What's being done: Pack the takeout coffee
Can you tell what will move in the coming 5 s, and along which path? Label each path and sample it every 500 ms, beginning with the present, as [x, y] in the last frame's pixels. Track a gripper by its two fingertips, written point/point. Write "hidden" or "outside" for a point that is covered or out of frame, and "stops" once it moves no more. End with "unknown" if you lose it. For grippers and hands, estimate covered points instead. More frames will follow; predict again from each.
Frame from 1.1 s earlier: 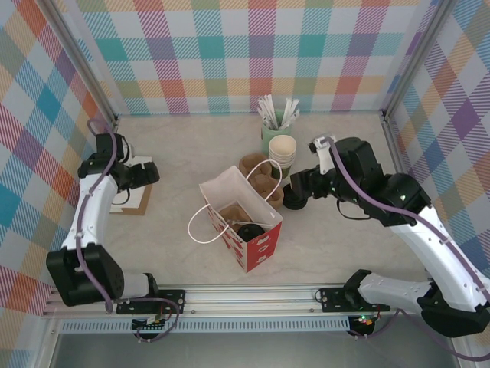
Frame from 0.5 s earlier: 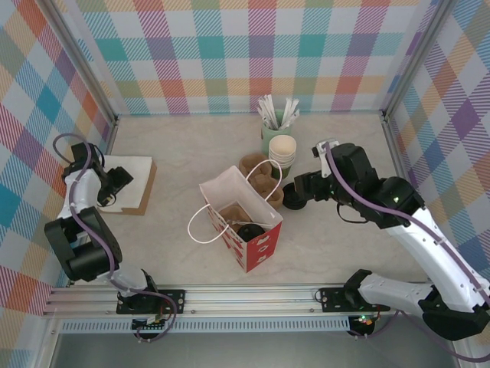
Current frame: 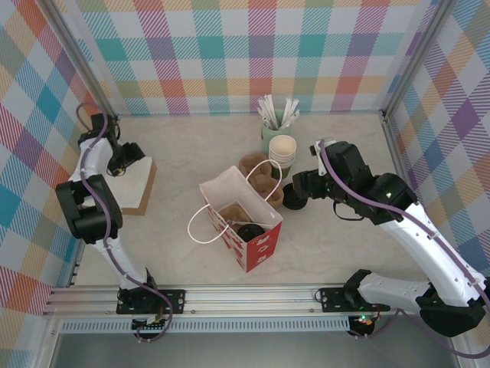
white paper napkin: [118, 182] [118, 182] [118, 182] [118, 182] [117, 182] [117, 181] [127, 173] [156, 148] [190, 133] [201, 150] [195, 160]
robot's left gripper: [124, 169]/[140, 159] [136, 159]/[155, 152] [138, 161]/[155, 156] [141, 160]/[151, 158] [144, 159]/[149, 158] [146, 154]/[146, 154] [141, 140]/[141, 140] [151, 115]/[151, 115] [181, 99]/[181, 99] [198, 112]/[198, 112] [210, 112]/[210, 112]
robot's right gripper: [298, 178]/[323, 171] [299, 179]/[324, 172] [300, 181]/[324, 174] [298, 181]/[323, 174] [299, 181]/[323, 174] [299, 181]/[323, 174] [294, 178]/[318, 171] [262, 157]/[284, 141] [214, 145]/[230, 121] [200, 148]/[207, 117] [194, 155]/[196, 129]

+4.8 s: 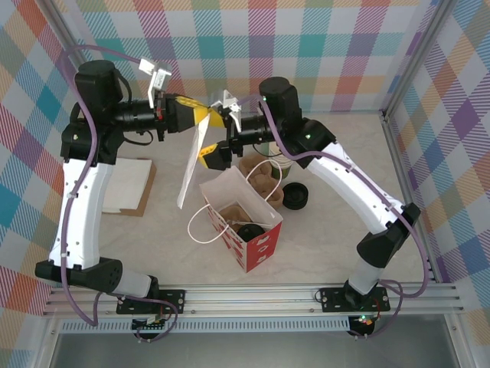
white paper napkin: [194, 157] [195, 165] [219, 170] [230, 183] [231, 202] [231, 210] [240, 215] [242, 215] [239, 212] stops
robot's left gripper: [207, 111]/[207, 111] [211, 112]/[211, 112] [191, 107]/[201, 125] [160, 142]/[183, 157] [162, 150]/[185, 161] [162, 150]/[185, 161] [162, 150]/[186, 161] [163, 150]/[186, 161] [163, 153]/[187, 163] [149, 165]/[178, 162] [134, 190]/[160, 179]
robot's right gripper: [195, 155]/[198, 124] [195, 148]/[196, 139] [222, 146]/[223, 146] [236, 173]/[236, 172] [238, 184]/[239, 184] [234, 196]/[234, 195] [239, 206]/[239, 205] [240, 209]/[243, 204] [231, 205]/[244, 188] [255, 172]/[282, 150] [329, 179]/[362, 175]

